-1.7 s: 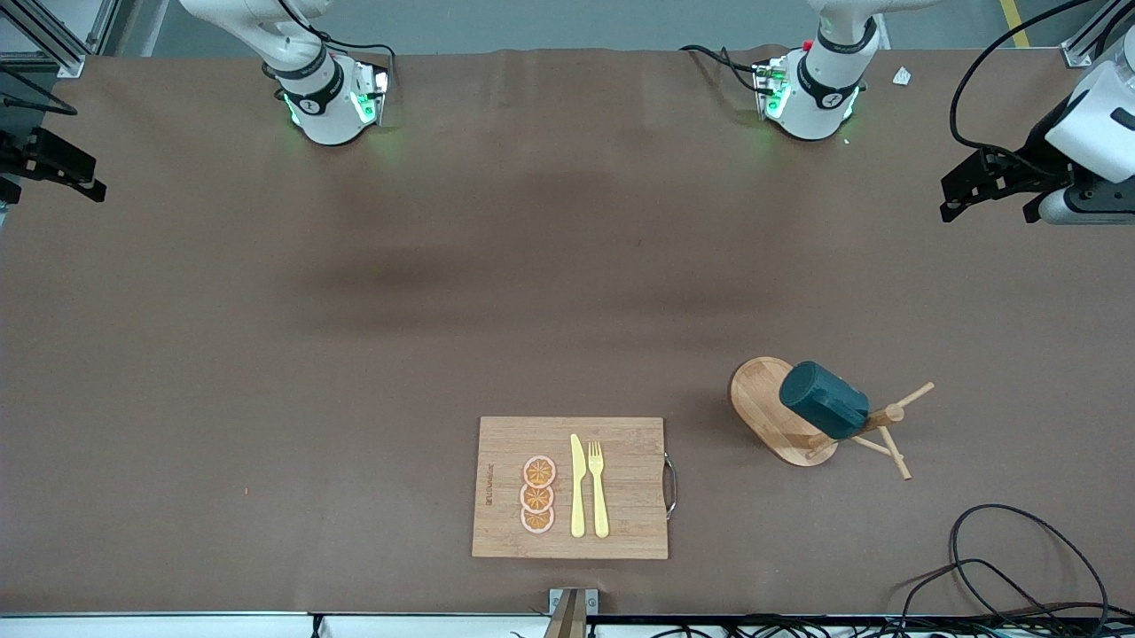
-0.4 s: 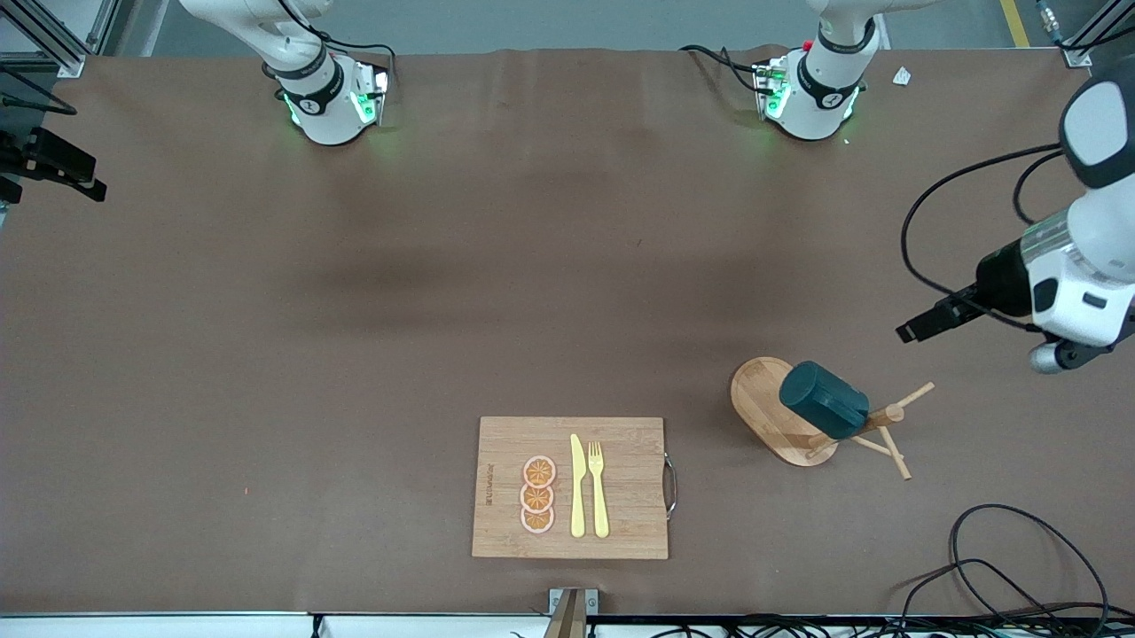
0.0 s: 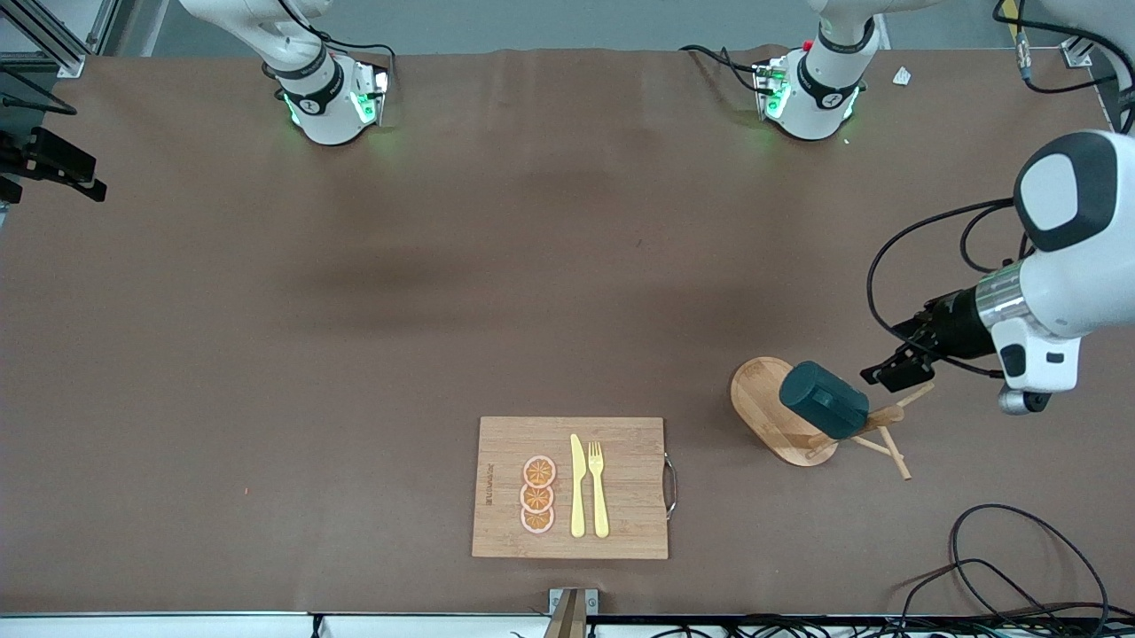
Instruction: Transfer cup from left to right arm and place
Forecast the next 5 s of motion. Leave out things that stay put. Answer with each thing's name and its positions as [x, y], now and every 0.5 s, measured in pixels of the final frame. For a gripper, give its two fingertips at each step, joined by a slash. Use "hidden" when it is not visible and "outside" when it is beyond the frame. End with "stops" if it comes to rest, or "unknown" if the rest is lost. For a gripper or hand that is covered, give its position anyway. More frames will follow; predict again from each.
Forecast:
dark teal cup: [825, 401] [825, 401] [825, 401] [821, 402] [821, 402] [810, 394] [741, 368] [647, 351] [565, 351] [534, 339] [509, 331]
robot's left gripper: [867, 378]/[894, 336] [828, 417]/[842, 365] [818, 426]/[831, 374] [810, 426]/[822, 374] [809, 423]/[820, 378] [806, 416]/[818, 370] [731, 383]/[749, 339] [612, 359]/[642, 324] [534, 341]/[575, 325] [513, 332]/[555, 327] [489, 328]/[529, 332]

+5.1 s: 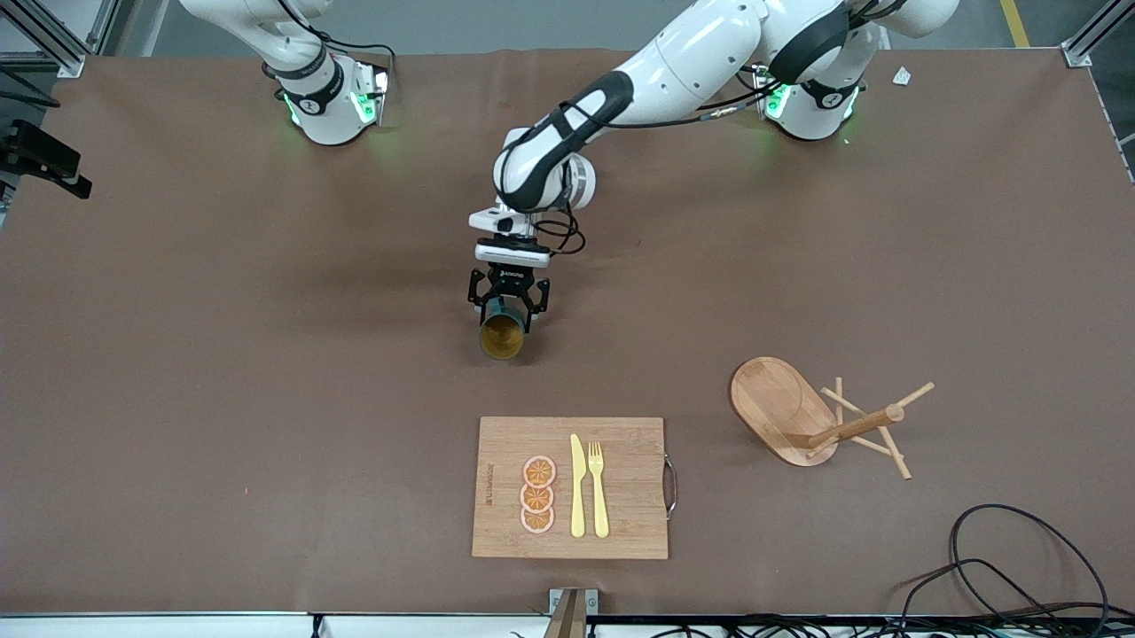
dark teal cup: [504, 330] [505, 318] [505, 317] [505, 317] [505, 317] [505, 317] [505, 317] [505, 317] [501, 315] [436, 321] [327, 330]
robot's left gripper: [484, 326]/[525, 331] [490, 311]/[534, 315] [478, 252]/[521, 244] [495, 212]/[539, 191] [584, 260]/[633, 228] [736, 323]/[797, 293] [867, 350]/[934, 330] [933, 307]/[1014, 296] [967, 253]/[1043, 245] [967, 242]/[1045, 238] [980, 236]/[1059, 232]
robot's right gripper: [6, 193]/[87, 192] [43, 232]/[117, 232] [75, 283]/[143, 286] [199, 303]/[257, 312] [322, 307]/[373, 313] [403, 300]/[450, 308] [449, 299]/[494, 306] [473, 300]/[515, 305] [485, 310]/[494, 311] [419, 328]/[421, 327] [295, 343]/[297, 342]

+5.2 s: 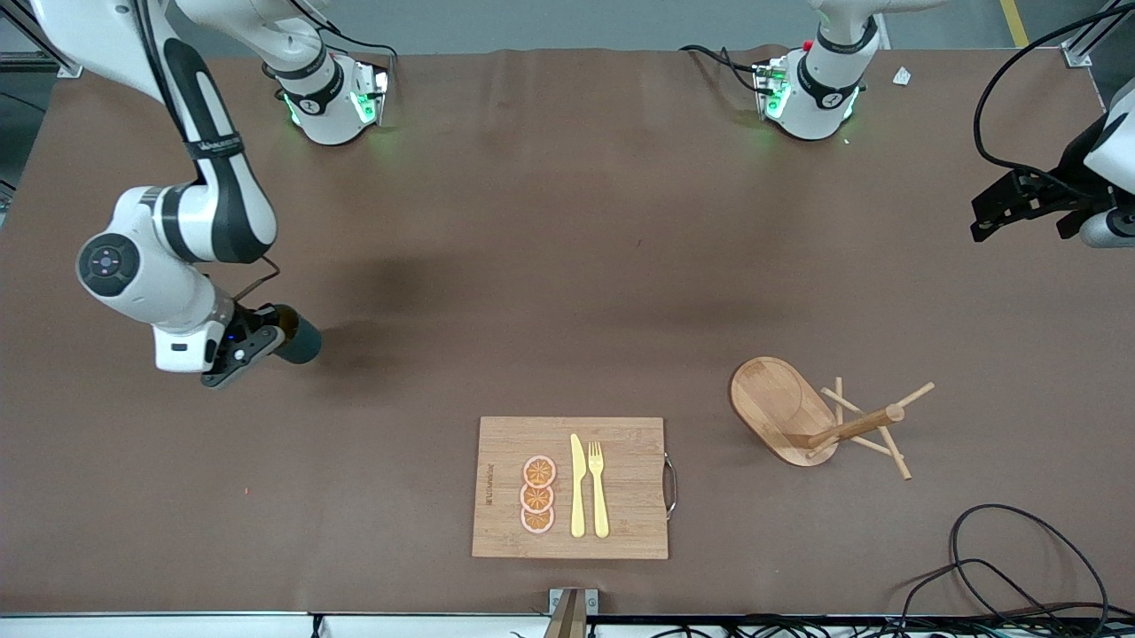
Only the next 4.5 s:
dark teal cup: [287, 333] [254, 340] [244, 342] stops
robot's left gripper: [977, 236]/[1056, 233] [976, 235]/[1055, 232] [976, 234]/[1055, 233] [976, 234]/[1055, 234] [976, 234]/[1055, 233] [973, 229]/[1052, 229] [958, 217]/[1036, 220] [960, 192]/[1040, 195] stops
robot's right gripper: [265, 350]/[267, 348] [229, 359]/[230, 357] [226, 359]/[228, 357] [217, 366]/[232, 348] [179, 360]/[223, 329] [138, 326]/[196, 315] [91, 288]/[157, 284] [58, 277]/[127, 275] [6, 257]/[79, 258] [7, 220]/[81, 220]

